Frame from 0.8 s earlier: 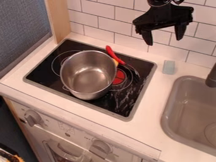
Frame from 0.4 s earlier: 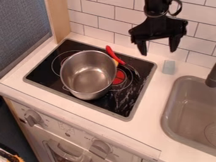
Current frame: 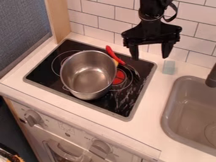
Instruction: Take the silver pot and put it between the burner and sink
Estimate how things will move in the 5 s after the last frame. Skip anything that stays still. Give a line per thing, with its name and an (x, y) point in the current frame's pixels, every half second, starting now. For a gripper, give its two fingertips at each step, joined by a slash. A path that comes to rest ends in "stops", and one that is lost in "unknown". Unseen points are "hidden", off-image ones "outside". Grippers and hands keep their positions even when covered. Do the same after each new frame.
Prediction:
silver pot: (88, 75) (88, 75) (88, 75) (88, 75) (88, 75) (87, 76) (88, 73) (112, 79) (136, 84) (148, 90) (150, 93)
black robot gripper: (136, 60)/(165, 58) (124, 65)/(153, 66) (110, 73)/(139, 75) (104, 81)/(128, 78) (109, 83)/(117, 84) (109, 83)/(116, 84) (110, 79)/(116, 80) (135, 87)/(142, 89) (160, 95)/(167, 97) (170, 102)/(179, 105) (167, 104)/(183, 108)

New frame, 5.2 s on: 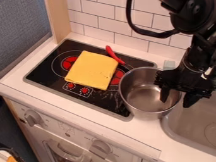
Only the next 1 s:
black robot gripper: (163, 102)/(186, 108) (165, 93)/(193, 99) (167, 84)/(201, 90)

